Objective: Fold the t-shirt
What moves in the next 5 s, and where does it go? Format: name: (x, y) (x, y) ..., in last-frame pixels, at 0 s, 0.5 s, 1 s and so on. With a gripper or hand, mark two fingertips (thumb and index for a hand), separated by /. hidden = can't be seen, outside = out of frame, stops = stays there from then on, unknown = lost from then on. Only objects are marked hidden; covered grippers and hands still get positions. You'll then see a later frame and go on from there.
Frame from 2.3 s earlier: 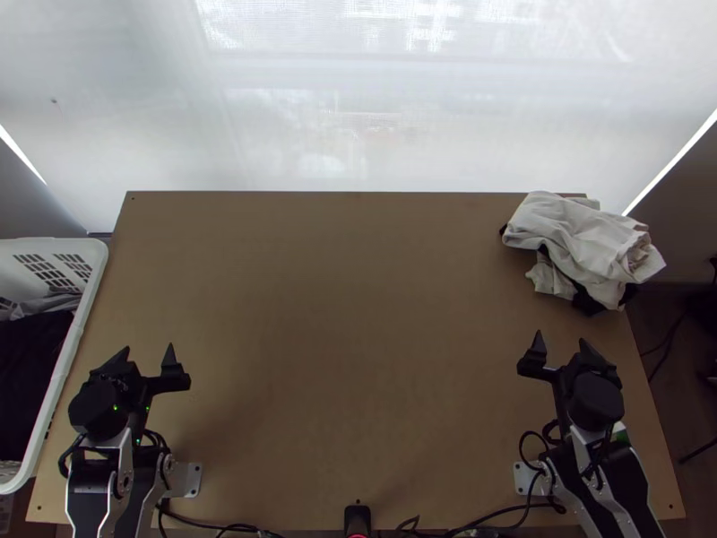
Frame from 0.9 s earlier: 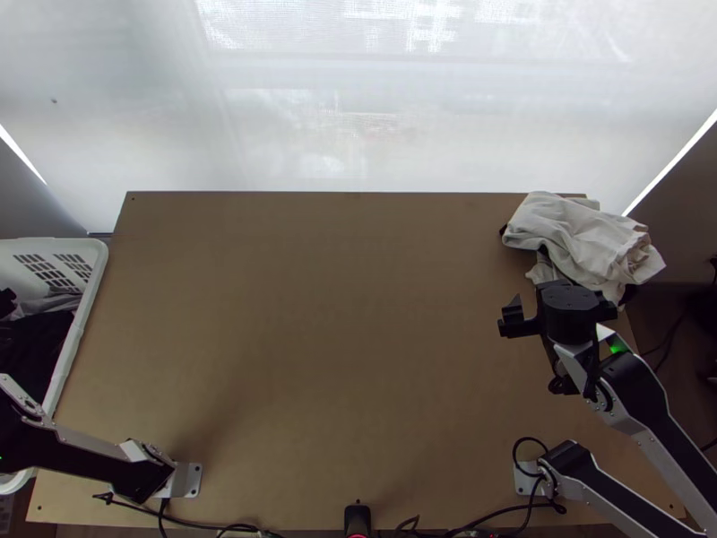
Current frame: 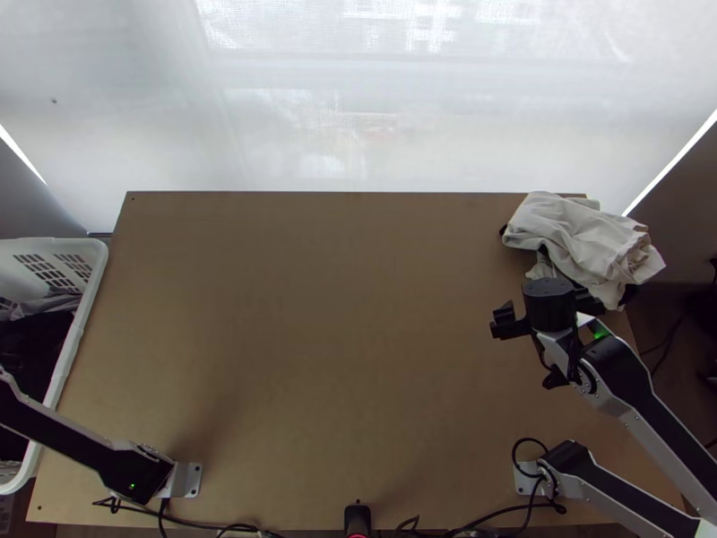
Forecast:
black t-shirt: (20, 375) (19, 373) (18, 363) (21, 323) (90, 211) (244, 227) (337, 252) (363, 250) (365, 247) (363, 245) (358, 239)
robot's left gripper: outside/(9, 361) outside outside outside outside (253, 105)/(253, 105) (425, 152)/(425, 152) (455, 143)/(455, 143) (453, 133)/(453, 133) (452, 132)/(452, 132) (429, 121)/(429, 121)
robot's right gripper: (507, 301)/(556, 288) (507, 304)/(554, 290) (509, 308)/(556, 294) (516, 304)/(564, 292) (526, 315)/(575, 304) (526, 314)/(578, 304) (493, 309)/(541, 293) (408, 315)/(448, 292) (376, 322)/(412, 301) (387, 311)/(416, 297) (415, 279)/(415, 279)

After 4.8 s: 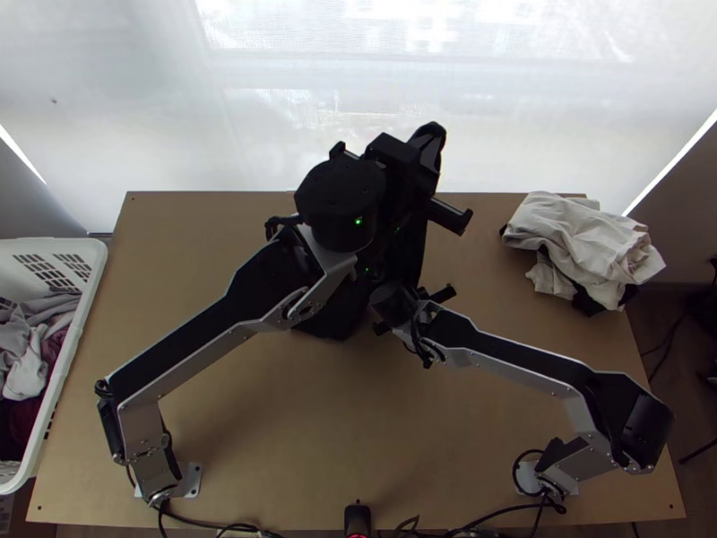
black t-shirt: (362, 244) (352, 230) (370, 193) (350, 163) (336, 159) (306, 196) (306, 219) (330, 238) (333, 256) (333, 265) (330, 271)
human hand on the left: outside outside outside outside outside outside outside outside (314, 536)/(317, 517) (322, 536)/(325, 490) outside
robot's left gripper: (446, 130)/(446, 130) (389, 96)/(389, 96) (294, 46)/(294, 46) (203, 5)/(203, 5) outside (46, 26)/(46, 26) (105, 33)/(105, 33) (226, 83)/(226, 83) (287, 128)/(287, 128) (292, 132)/(323, 145) (269, 123)/(311, 134)
robot's right gripper: (405, 291)/(408, 290) (439, 255)/(439, 255) (492, 192)/(493, 192) (542, 117)/(543, 117) (609, 73)/(610, 73) (583, 118)/(583, 118) (485, 175)/(485, 175) (479, 187)/(479, 187) (487, 214)/(487, 214) (477, 230)/(480, 229) (454, 229)/(498, 215)

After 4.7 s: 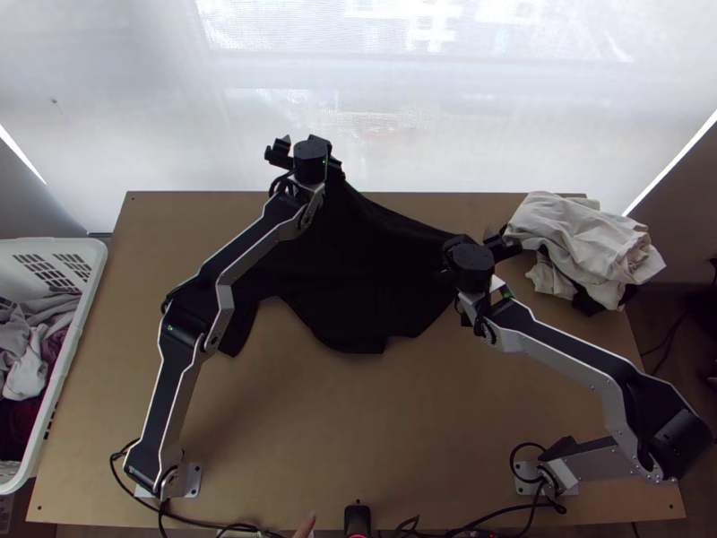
robot's left gripper: (287, 130)/(321, 143) (251, 138)/(296, 149) (155, 200)/(206, 205) (153, 278)/(199, 287) (159, 313)/(201, 320) (165, 320)/(206, 326) (166, 319)/(207, 324) (211, 310)/(247, 324) (312, 310)/(337, 335) (358, 334)/(378, 362) (365, 336)/(383, 359)
robot's right gripper: (465, 234)/(487, 224) (437, 238)/(480, 220) (427, 258)/(468, 239) (457, 235)/(502, 221) (445, 245)/(490, 226) (384, 342)/(411, 312) (369, 365)/(388, 340) (385, 328)/(405, 310) (407, 299)/(430, 287) (424, 287)/(449, 277) (428, 285)/(453, 276)

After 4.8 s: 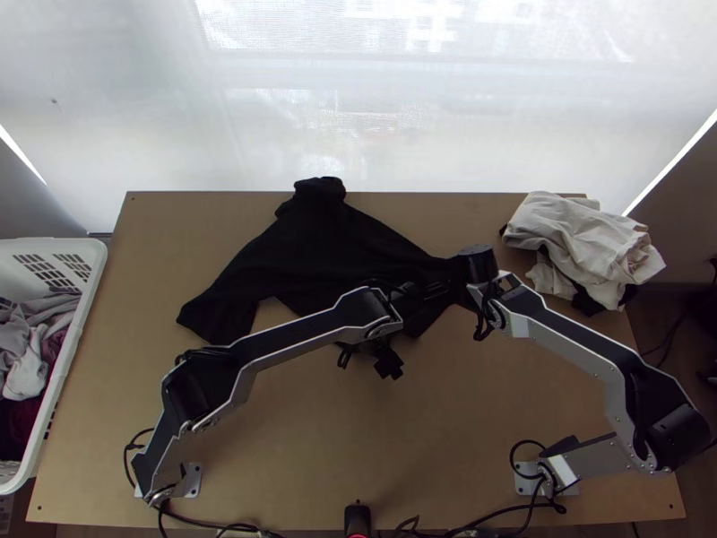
black t-shirt: (332, 276) (328, 274) (324, 272) (311, 281) (293, 297) (274, 313) (267, 319) (268, 318) (269, 317) (299, 305) (326, 295)
robot's left gripper: (362, 339)/(382, 367) (370, 336)/(371, 337) (310, 313)/(310, 313) (203, 322)/(203, 322) (115, 345)/(115, 345) (113, 366)/(113, 366) (124, 372)/(124, 372) (134, 372)/(134, 372) (141, 362)/(141, 362) (140, 319)/(140, 319) (149, 246)/(149, 246)
robot's right gripper: (427, 286)/(451, 276) (430, 286)/(455, 277) (432, 275)/(457, 266) (425, 264)/(451, 254) (403, 245)/(428, 233) (348, 218)/(370, 206) (317, 231)/(338, 219) (323, 232)/(324, 231) (355, 217)/(355, 217) (433, 233)/(434, 233) (484, 268)/(485, 268)

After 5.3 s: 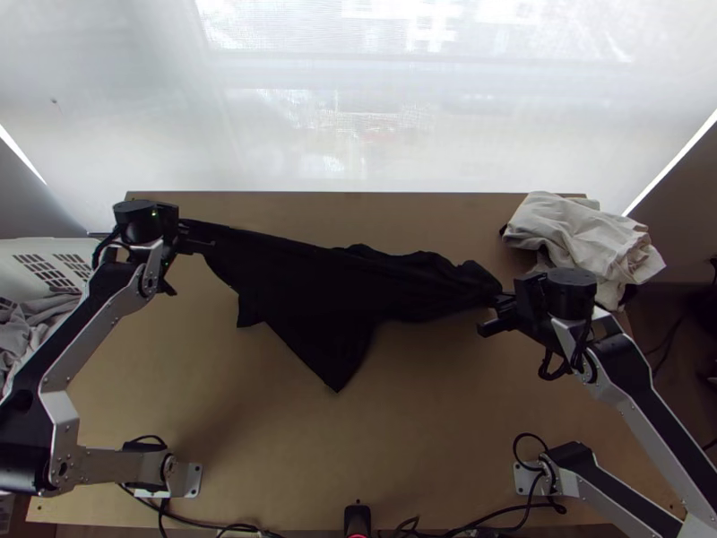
black t-shirt: (337, 293) (352, 300) (352, 303) (352, 303) (352, 303) (355, 300) (372, 289) (370, 262) (364, 230) (327, 241) (320, 291)
robot's left gripper: (179, 222)/(179, 222) (206, 241)/(243, 248) (264, 327)/(295, 347) (312, 359)/(335, 388) (326, 374)/(342, 399) (335, 385)/(335, 385) (304, 299)/(304, 299) (204, 190)/(204, 190) (74, 122)/(74, 122) outside outside
robot's right gripper: (489, 294)/(490, 294) (492, 303)/(493, 302) (489, 303)/(490, 302) (489, 299)/(490, 299) (491, 297)/(492, 297) (491, 297)/(492, 297) (504, 265)/(505, 265) (541, 229)/(542, 229) (591, 204)/(592, 203) (652, 209)/(655, 208) (678, 263)/(681, 262)

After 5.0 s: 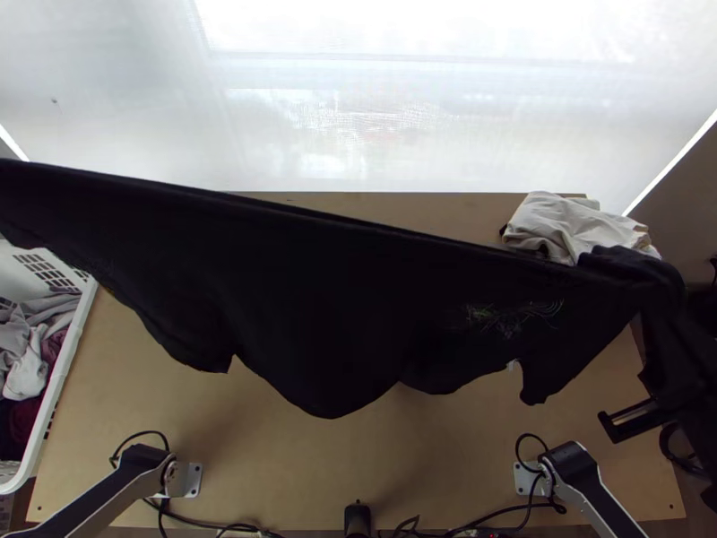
black t-shirt: (320, 291) (326, 314) (351, 295) (350, 294) (345, 296) stops
robot's left gripper: outside outside (119, 189)/(119, 189) (188, 174)/(188, 174) (212, 162)/(212, 162) (233, 180)/(233, 180) (217, 196)/(249, 205) (201, 267)/(235, 278) (199, 345)/(230, 360) (210, 386)/(238, 404) (238, 398)/(242, 400)
robot's right gripper: (678, 263)/(681, 262) (648, 264)/(650, 263) (530, 195)/(531, 195) (457, 180)/(458, 179) (427, 181)/(427, 181) (417, 198)/(423, 195) (411, 196)/(445, 183) (439, 200)/(479, 188) (467, 224)/(511, 211) (481, 282)/(525, 265) (478, 321)/(518, 302)

